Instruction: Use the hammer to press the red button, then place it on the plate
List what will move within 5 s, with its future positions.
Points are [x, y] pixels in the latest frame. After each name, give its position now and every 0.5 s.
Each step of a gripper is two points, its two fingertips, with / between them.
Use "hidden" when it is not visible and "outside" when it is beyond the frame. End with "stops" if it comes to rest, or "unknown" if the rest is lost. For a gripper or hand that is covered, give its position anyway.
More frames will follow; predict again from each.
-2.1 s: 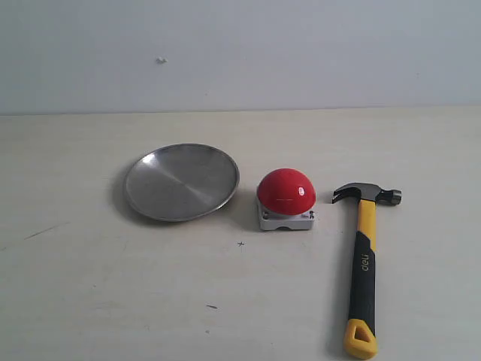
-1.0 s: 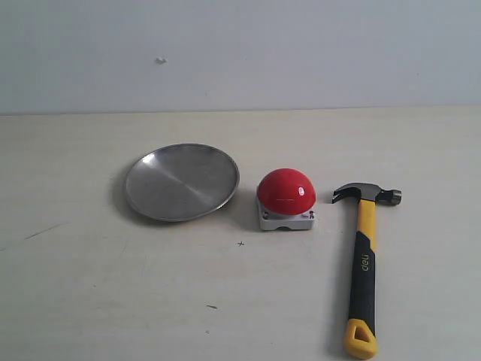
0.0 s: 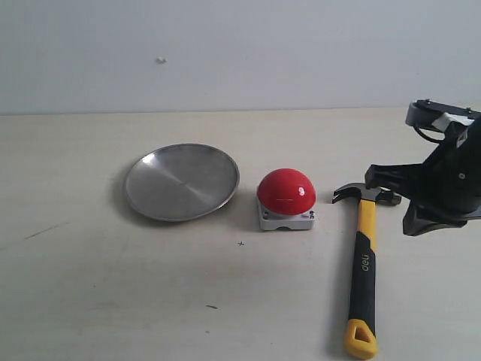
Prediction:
yellow and black hammer: [365, 267] [365, 267] [365, 267] [365, 267] [365, 267] [381, 244] [424, 191] [479, 128] [464, 141] [428, 136] [421, 133]
robot's right gripper: [406, 232]/[406, 232] [373, 209]/[376, 210] [353, 206]/[391, 215] [350, 216]/[386, 225] [353, 218]/[373, 223] [363, 192]/[383, 195] [390, 120]/[414, 121] [451, 58]/outside [430, 74]/[458, 72] [389, 44]/[414, 44] [379, 37]/[404, 38]

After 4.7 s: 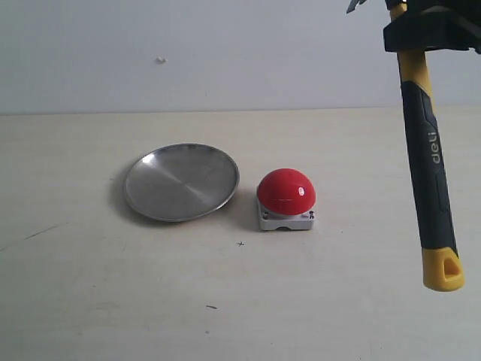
yellow and black hammer: [424, 134] [419, 132] [432, 136] [437, 129] [437, 132] [434, 132] [431, 132] [422, 134] [411, 135] [352, 119] [259, 178]
robot's left gripper: outside outside/[2, 159] [127, 83]/[143, 80] [314, 118]/[351, 123] [408, 160]/[460, 170] [451, 137]/outside [444, 169]/outside [444, 174]/[470, 178] [416, 174]/[439, 177] [344, 145]/[365, 150] [249, 195]/[268, 205]
robot's right gripper: [384, 40]/[409, 41] [379, 37]/[403, 37] [378, 37]/[403, 37] [401, 39]/[427, 39] [404, 39]/[430, 40] [406, 37]/[432, 38] [405, 43]/[431, 45] [405, 44]/[432, 46] [405, 56]/[462, 60] outside outside

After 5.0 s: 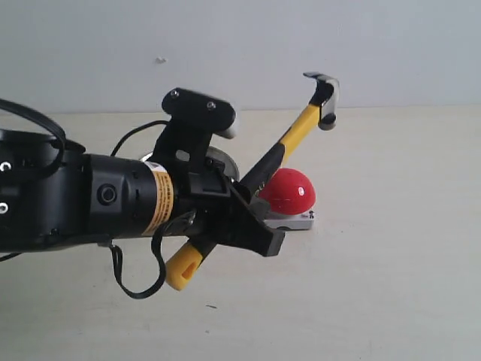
yellow and black hammer: [259, 178] [257, 183] [254, 189] [242, 209] [229, 230] [220, 186] [181, 128] [166, 127] [181, 152] [186, 169] [182, 177]
red dome button with grey base: [286, 199] [286, 199] [286, 199] [286, 199] [286, 199] [296, 194] [301, 193] stops
robot's left gripper: [249, 195]/[268, 205] [255, 204]/[273, 215] [242, 209]/[261, 220] [217, 220]/[233, 229] [222, 238]/[238, 246] [224, 224]/[241, 232] [163, 142]/[180, 140] [193, 143]/[201, 134] [200, 165]/[205, 152] [205, 184]/[208, 170] [201, 190]/[202, 175]

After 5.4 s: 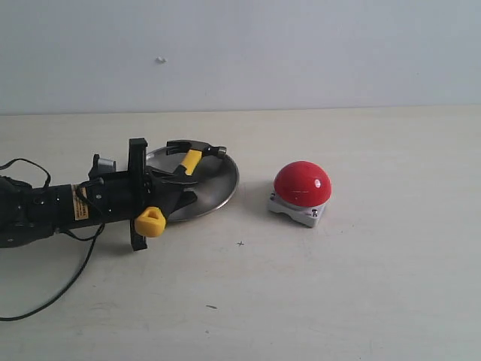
yellow and black hammer: [177, 184] [161, 198] [152, 201] [152, 188] [150, 187] [178, 204] [192, 215] stops
robot's left gripper: [198, 195]/[199, 179] [197, 209]/[200, 163] [158, 209]/[160, 164] [164, 193]/[170, 150] [180, 198]/[189, 156] [187, 201]/[198, 162] [161, 189]/[169, 154] [125, 151]/[125, 151] [29, 145]/[30, 145] outside outside

